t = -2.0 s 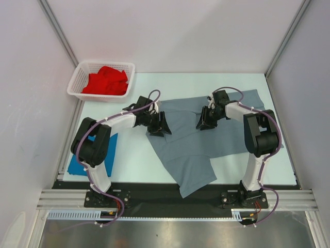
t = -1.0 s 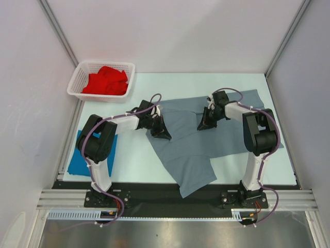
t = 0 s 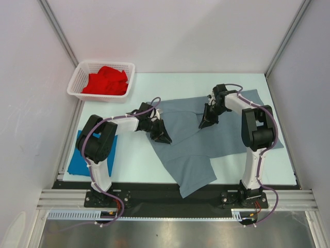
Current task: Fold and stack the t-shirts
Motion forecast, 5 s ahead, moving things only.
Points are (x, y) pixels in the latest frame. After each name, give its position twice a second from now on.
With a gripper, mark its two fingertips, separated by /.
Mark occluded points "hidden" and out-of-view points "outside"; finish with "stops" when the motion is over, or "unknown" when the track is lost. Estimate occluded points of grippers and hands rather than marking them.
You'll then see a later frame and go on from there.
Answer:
grey t-shirt: (207, 134) (207, 134) (207, 134) (207, 134) (207, 134) (196, 126) (194, 124) stops
robot's left gripper: (170, 142)/(172, 142) (160, 120)/(166, 118) (146, 107)/(157, 107) (143, 105)/(153, 105) (148, 103)/(148, 103) (144, 87)/(144, 87) (136, 85)/(146, 85) (148, 86)/(160, 86) (149, 151)/(158, 149) (149, 165)/(155, 162) (152, 163)/(157, 161)
robot's right gripper: (200, 128)/(200, 128) (199, 119)/(204, 120) (200, 103)/(204, 105) (229, 93)/(233, 95) (241, 90)/(245, 93) (242, 93)/(245, 96) (242, 88)/(245, 92) (242, 92)/(251, 99) (212, 120)/(222, 124) (220, 131)/(231, 136) (227, 133)/(237, 139)

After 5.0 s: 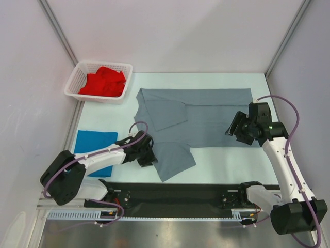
grey t-shirt: (194, 124) (194, 124) (194, 124) (194, 124) (194, 123) (194, 123) (194, 122) (196, 118) (197, 112) (197, 110) (197, 108)
robot's left gripper: (152, 164)/(157, 161) (155, 162)/(155, 162) (154, 159)/(154, 159) (155, 156)/(155, 156) (155, 155)/(155, 155) (155, 153)/(155, 153) (152, 152)/(152, 152) (155, 133)/(155, 133) (155, 110)/(155, 110) (156, 103)/(156, 103) (153, 96)/(153, 96)
robot's right gripper: (226, 133)/(237, 139) (232, 133)/(242, 140) (254, 144)/(259, 151) (262, 143)/(266, 148) (263, 143)/(266, 147) (262, 144)/(264, 147) (263, 146)/(263, 146) (264, 133)/(264, 133) (262, 122)/(262, 122) (260, 114)/(260, 114) (259, 114)/(259, 114)

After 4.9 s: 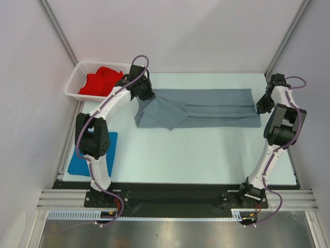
robot's left gripper: (155, 97)/(155, 97) (153, 95)/(153, 95) (152, 94)/(152, 94) (151, 97)/(151, 97) (152, 97)/(152, 97) (150, 97)/(150, 97) (150, 98)/(150, 98) (143, 98)/(149, 96) (150, 117)/(150, 117) (147, 122)/(147, 122) (145, 122)/(145, 122)
robot's right gripper: (259, 113)/(259, 113) (258, 109)/(258, 109) (257, 110)/(257, 110) (256, 109)/(256, 109) (256, 109)/(256, 109) (255, 110)/(256, 110) (254, 109)/(256, 110) (251, 100)/(261, 106) (202, 116)/(202, 116) (194, 118)/(194, 118) (207, 121)/(207, 121)

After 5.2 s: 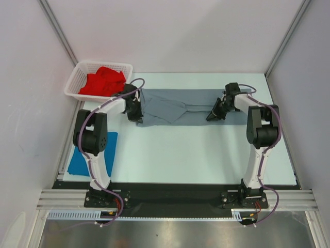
robot's left gripper: (142, 122)/(142, 122) (146, 122)/(146, 122) (147, 124)/(147, 124) (147, 124)/(147, 124) (147, 124)/(147, 124) (148, 124)/(148, 124) (145, 123)/(145, 123) (145, 116)/(145, 116) (146, 124)/(146, 124) (141, 122)/(142, 122) (144, 122)/(144, 122)
robot's right gripper: (207, 119)/(208, 120) (194, 113)/(194, 113) (189, 112)/(189, 112) (188, 108)/(188, 108) (191, 104)/(191, 104) (193, 110)/(193, 110) (196, 108)/(196, 108) (248, 110)/(248, 110) (250, 125)/(250, 125) (259, 129)/(260, 130) (260, 119)/(261, 119)

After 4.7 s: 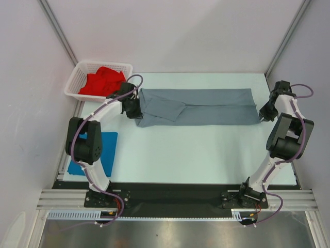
grey t-shirt: (196, 107) (196, 107) (196, 107) (196, 107) (196, 107) (196, 107) (197, 107) (199, 109) (196, 115) (193, 122) (189, 129)
robot's left gripper: (141, 118)/(142, 118) (144, 124)/(144, 124) (133, 117)/(140, 116) (134, 126)/(142, 123) (136, 131)/(142, 125) (138, 128)/(143, 124) (140, 123)/(141, 123) (146, 112)/(146, 112) (157, 102)/(157, 102) (162, 87)/(162, 87) (156, 77)/(158, 76)
robot's right gripper: (262, 120)/(263, 121) (258, 123)/(259, 123) (262, 125)/(268, 130) (254, 121)/(262, 129) (255, 120)/(259, 126) (254, 121)/(257, 125) (256, 124)/(256, 124) (252, 133)/(252, 133) (230, 150)/(230, 150) (205, 170)/(205, 170) (182, 172)/(182, 172)

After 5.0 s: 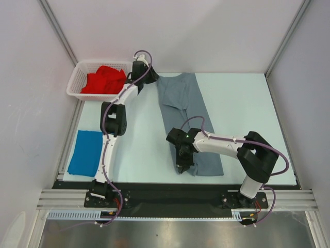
robot's left gripper: (155, 78)/(159, 77) (150, 74)/(158, 72) (162, 109)/(170, 109) (163, 114)/(172, 114) (152, 99)/(159, 97) (156, 95)/(160, 92) (157, 89)/(159, 87) (160, 84)/(160, 83) (160, 86)/(165, 82) (163, 99)/(169, 96) (165, 142)/(170, 141)
robot's right gripper: (180, 172)/(181, 172) (177, 160)/(191, 161) (209, 128)/(218, 133) (209, 130)/(218, 135) (204, 102)/(213, 105) (200, 92)/(204, 94) (197, 88)/(199, 90) (201, 89)/(201, 89) (212, 86)/(215, 89) (209, 95)/(214, 97) (186, 102)/(186, 102)

